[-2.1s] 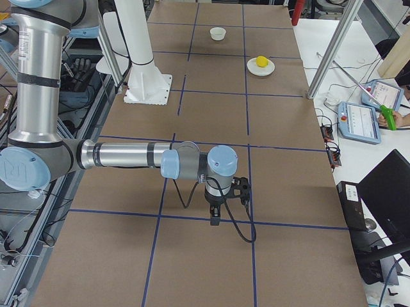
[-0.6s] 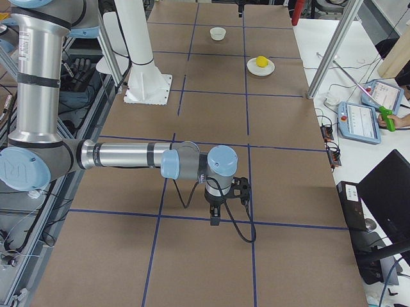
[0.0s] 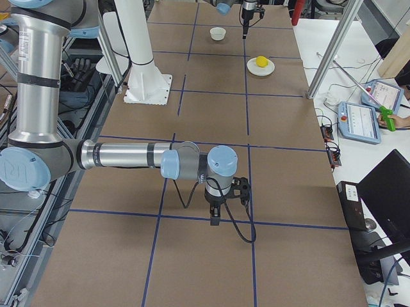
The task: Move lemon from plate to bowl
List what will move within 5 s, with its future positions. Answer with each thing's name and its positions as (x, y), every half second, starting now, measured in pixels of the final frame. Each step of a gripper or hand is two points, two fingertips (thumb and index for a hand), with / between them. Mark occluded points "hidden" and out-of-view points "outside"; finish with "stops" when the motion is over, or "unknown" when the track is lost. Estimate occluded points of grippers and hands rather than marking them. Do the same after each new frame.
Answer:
yellow lemon: (262, 61) (262, 61) (262, 61) (262, 61) (262, 61) (262, 61) (262, 61) (263, 50) (250, 36) (233, 25) (226, 26)
right gripper: (244, 39)/(244, 35) (254, 51)/(254, 47) (258, 57)/(258, 53) (262, 63)/(262, 58) (261, 64)/(261, 60) (261, 65)/(261, 61) (260, 66)/(260, 62) (261, 55)/(261, 52) (249, 41)/(249, 37) (232, 30)/(232, 26) (226, 30)/(226, 27)
human hand: (388, 116)/(379, 118) (397, 120)/(394, 117) outside outside outside outside outside outside outside outside outside

